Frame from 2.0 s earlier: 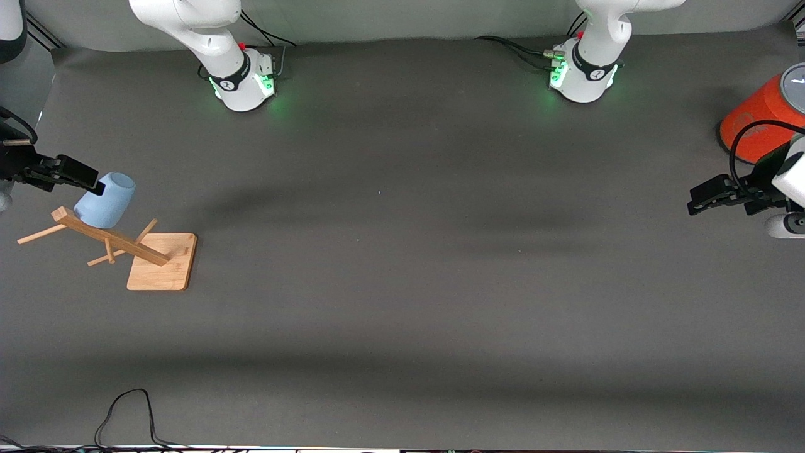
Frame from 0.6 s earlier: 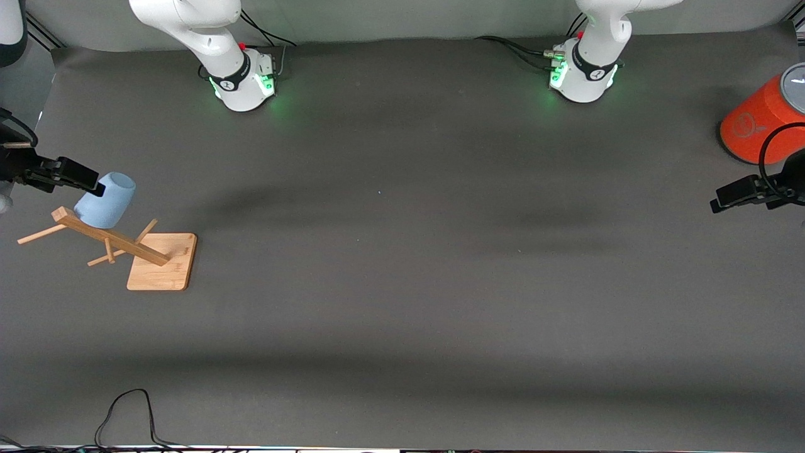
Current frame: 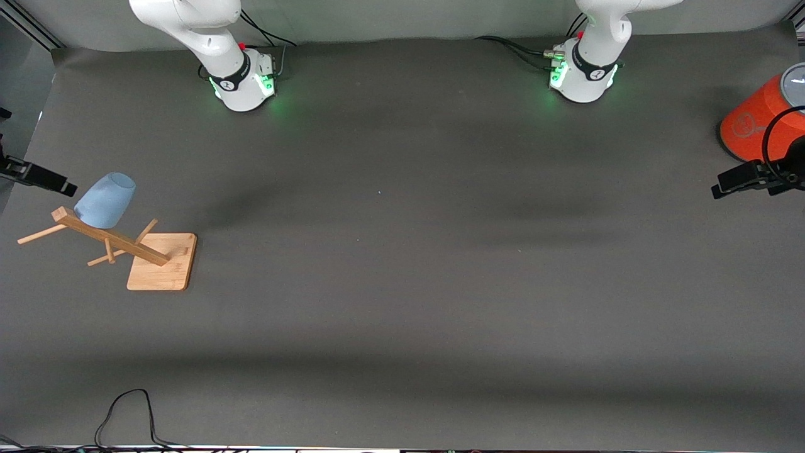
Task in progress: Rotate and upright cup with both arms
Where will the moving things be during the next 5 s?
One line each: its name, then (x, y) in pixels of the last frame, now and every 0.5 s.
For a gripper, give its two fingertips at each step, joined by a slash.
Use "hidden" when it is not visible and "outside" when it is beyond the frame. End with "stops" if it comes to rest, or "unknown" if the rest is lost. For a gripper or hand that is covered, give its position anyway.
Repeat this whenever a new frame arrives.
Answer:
light blue cup: (106, 200) (106, 200) (106, 200) (106, 200) (107, 200) (108, 202) (132, 188) (158, 172) (199, 161) (310, 173) (391, 192)
robot's left gripper: (716, 194)/(768, 191) (712, 187)/(765, 185) (710, 185)/(764, 184) (710, 185)/(763, 184) (710, 184)/(764, 183) (716, 173)/(771, 172) (713, 173)/(767, 171) (713, 173)/(767, 171) (717, 172)/(771, 170) (709, 174)/(762, 172) (703, 177)/(755, 175)
robot's right gripper: (32, 180)/(73, 192) (33, 170)/(61, 199) (49, 173)/(70, 203) (78, 186)/(96, 214) (98, 193)/(116, 219) (105, 196)/(120, 219) (103, 193)/(117, 216) (114, 167)/(128, 191) (191, 148)/(202, 177) (302, 157)/(308, 190) (387, 178)/(388, 208)

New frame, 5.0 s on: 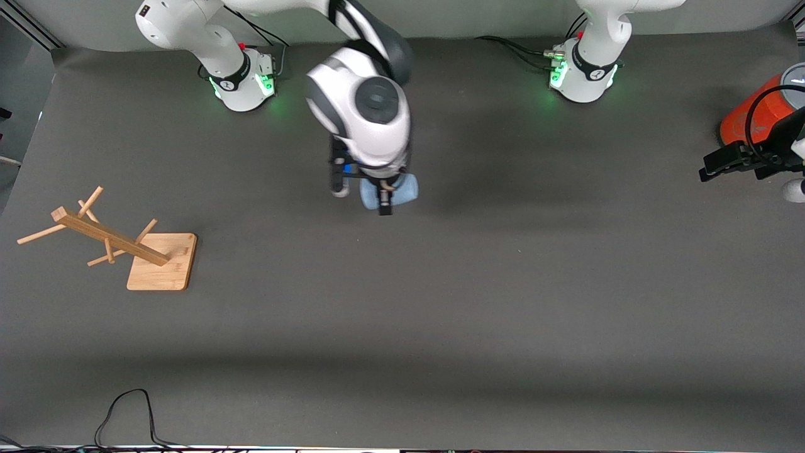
light blue cup: (389, 191) (426, 200) (430, 205) stops
robot's left gripper: (704, 177)/(755, 175) (699, 180)/(750, 178) (688, 183)/(738, 182) (679, 187)/(729, 187) (670, 187)/(720, 188) (641, 186)/(690, 185) (620, 184)/(669, 180) (589, 178)/(639, 172) (522, 174)/(569, 162) (461, 180)/(502, 162) (414, 189)/(446, 173)
robot's right gripper: (383, 178)/(384, 208) (422, 189)/(421, 216) (425, 196)/(424, 220) (426, 194)/(424, 223) (430, 191)/(428, 221) (393, 161)/(397, 198) (274, 138)/(299, 178) (170, 151)/(213, 176) (97, 171)/(142, 188) (78, 183)/(119, 195) (78, 179)/(119, 188)

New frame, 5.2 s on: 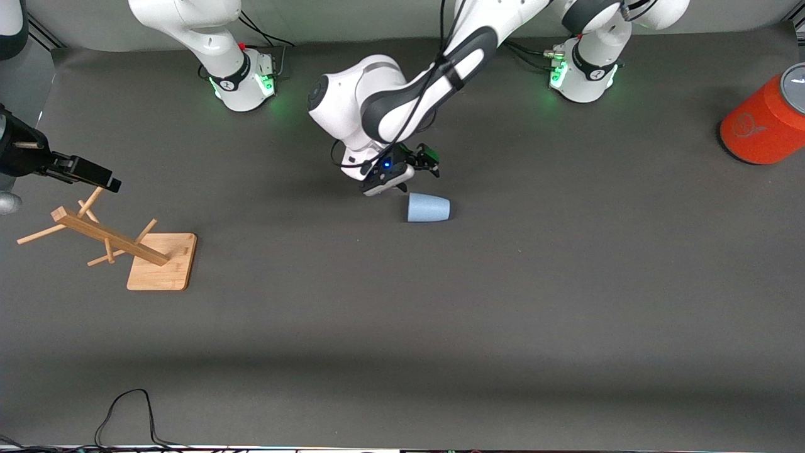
light blue cup: (429, 208) (429, 208) (424, 208) (419, 209) (419, 210) (437, 212) (454, 212) stops
robot's left gripper: (407, 188)/(437, 174) (401, 193)/(429, 182) (408, 207)/(433, 198) (425, 204)/(431, 202) (435, 209)/(438, 208) (470, 237)/(474, 237) (464, 213)/(467, 213) (460, 206)/(463, 206) (460, 206)/(463, 206) (454, 209)/(476, 207) (455, 213)/(490, 210)
robot's right gripper: (75, 179)/(117, 187) (60, 181)/(106, 184) (57, 182)/(103, 186) (56, 182)/(102, 186) (58, 183)/(104, 187) (59, 183)/(105, 187) (64, 184)/(110, 187) (65, 185)/(112, 188) (57, 185)/(106, 187) stops

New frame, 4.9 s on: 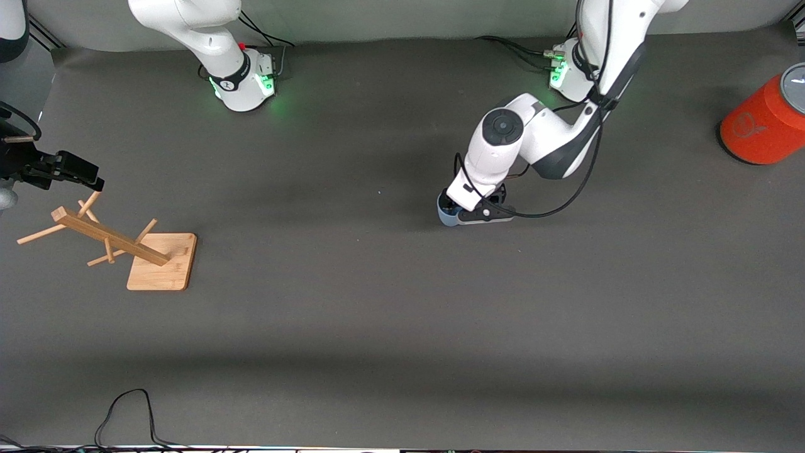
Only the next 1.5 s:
robot's left gripper: (450, 210)/(484, 207) (493, 215)/(534, 211) (629, 206)/(676, 199) (683, 180)/(738, 176)

